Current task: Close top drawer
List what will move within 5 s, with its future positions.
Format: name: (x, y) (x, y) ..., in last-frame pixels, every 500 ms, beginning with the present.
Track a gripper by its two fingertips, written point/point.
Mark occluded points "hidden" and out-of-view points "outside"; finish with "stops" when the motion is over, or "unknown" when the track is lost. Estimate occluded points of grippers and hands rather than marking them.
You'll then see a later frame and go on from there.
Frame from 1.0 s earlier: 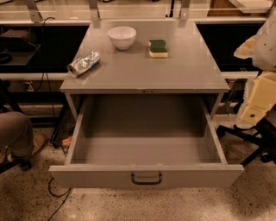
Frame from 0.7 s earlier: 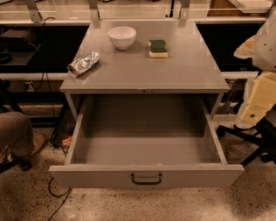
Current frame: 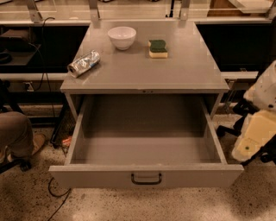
gray drawer with black handle: (146, 142) (146, 142) (146, 142) (146, 142) (146, 142) (146, 140) (146, 138) (145, 136) (145, 134) (145, 124) (144, 121)
yellow robot gripper: (238, 158)/(245, 97) (234, 169)/(239, 130) (229, 180)/(233, 164) (225, 183)/(228, 168) (213, 192)/(215, 182) (207, 186)/(207, 179) (202, 181)/(201, 175) (198, 175)/(197, 169) (195, 170)/(193, 164) (177, 152)/(175, 147) (174, 145)/(171, 141)

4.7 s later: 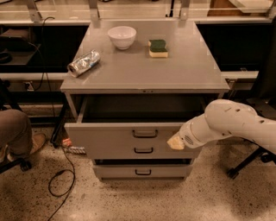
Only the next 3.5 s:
gray drawer with black handle: (144, 121) (144, 121) (144, 119) (144, 117) (144, 116) stops
yellow robot gripper: (171, 146)/(169, 142) (175, 144)/(172, 140) (181, 140)/(178, 136) (186, 135)/(183, 131) (187, 133)/(184, 128) (186, 129)/(183, 125) stops

